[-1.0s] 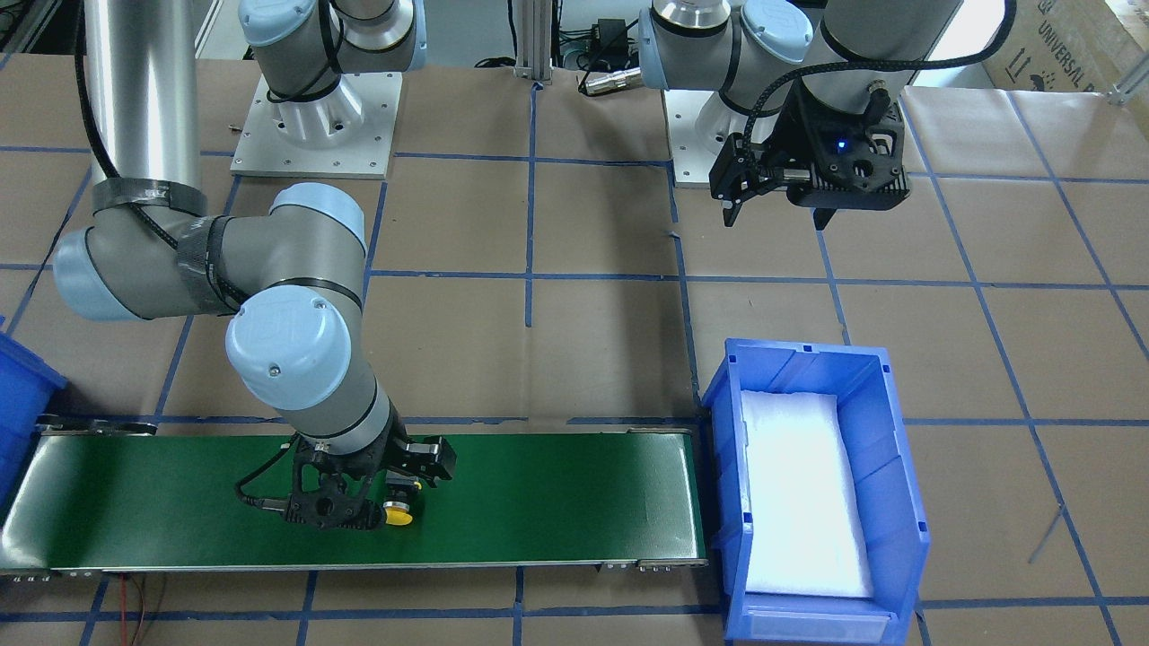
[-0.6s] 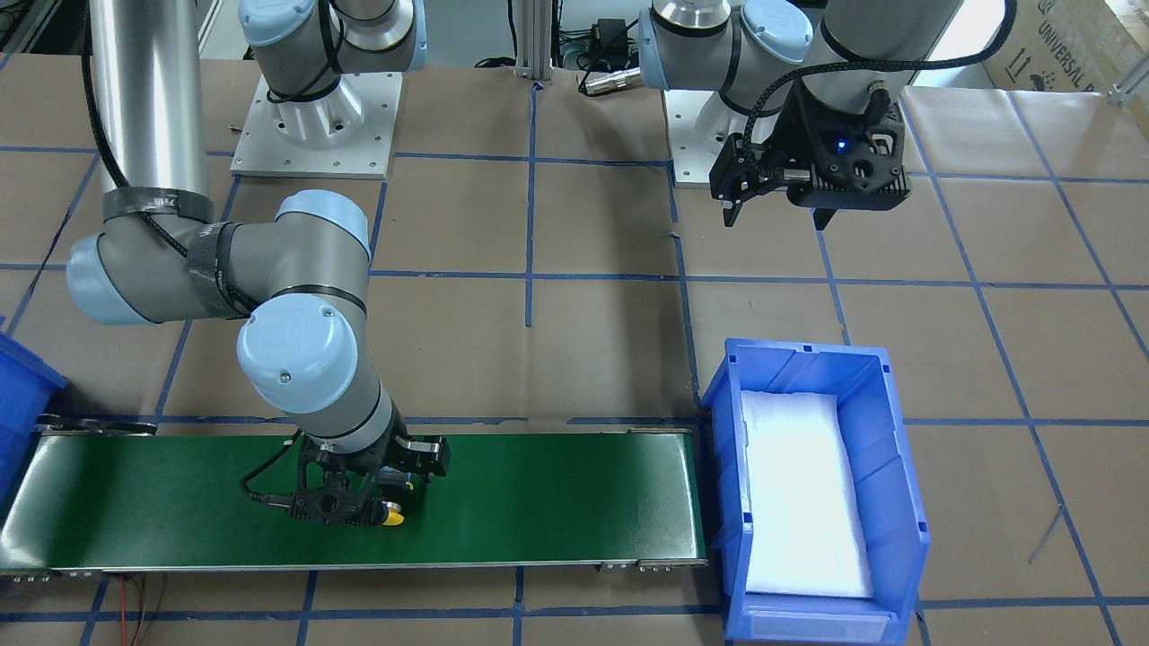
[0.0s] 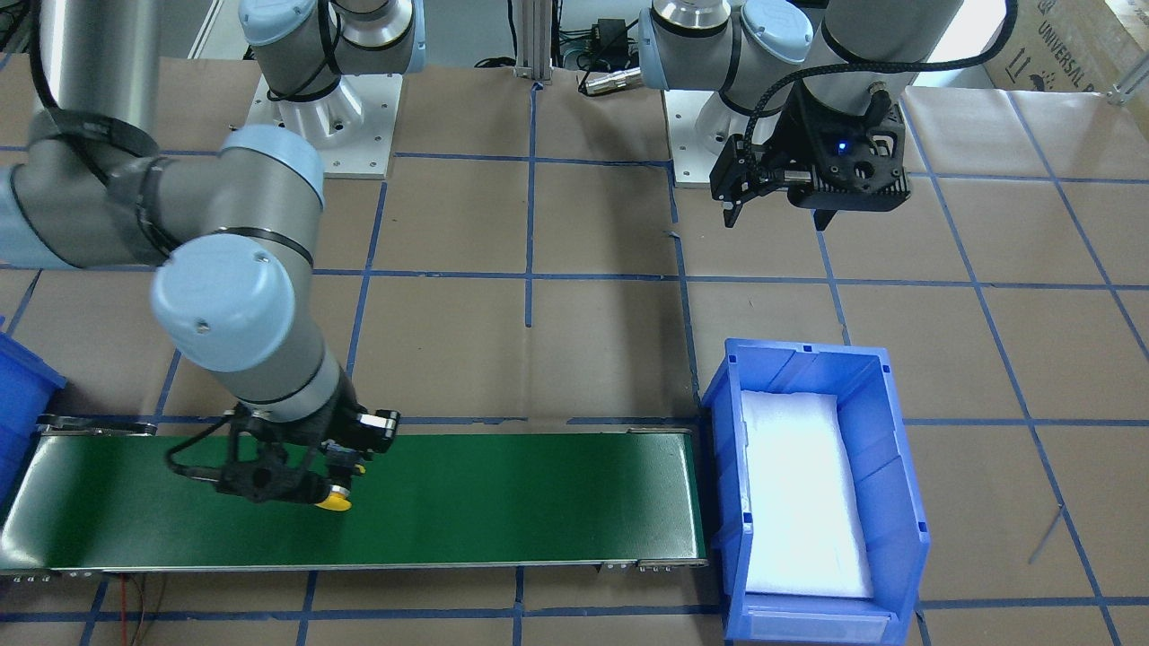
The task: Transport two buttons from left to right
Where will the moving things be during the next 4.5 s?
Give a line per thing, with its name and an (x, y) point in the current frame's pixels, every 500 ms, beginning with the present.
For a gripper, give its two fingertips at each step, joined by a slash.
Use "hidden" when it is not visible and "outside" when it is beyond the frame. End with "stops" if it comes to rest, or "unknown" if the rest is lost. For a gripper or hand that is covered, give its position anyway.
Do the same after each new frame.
robot's right gripper: (368, 453)/(334, 449) (99, 371)/(58, 370) outside outside outside outside outside outside outside outside

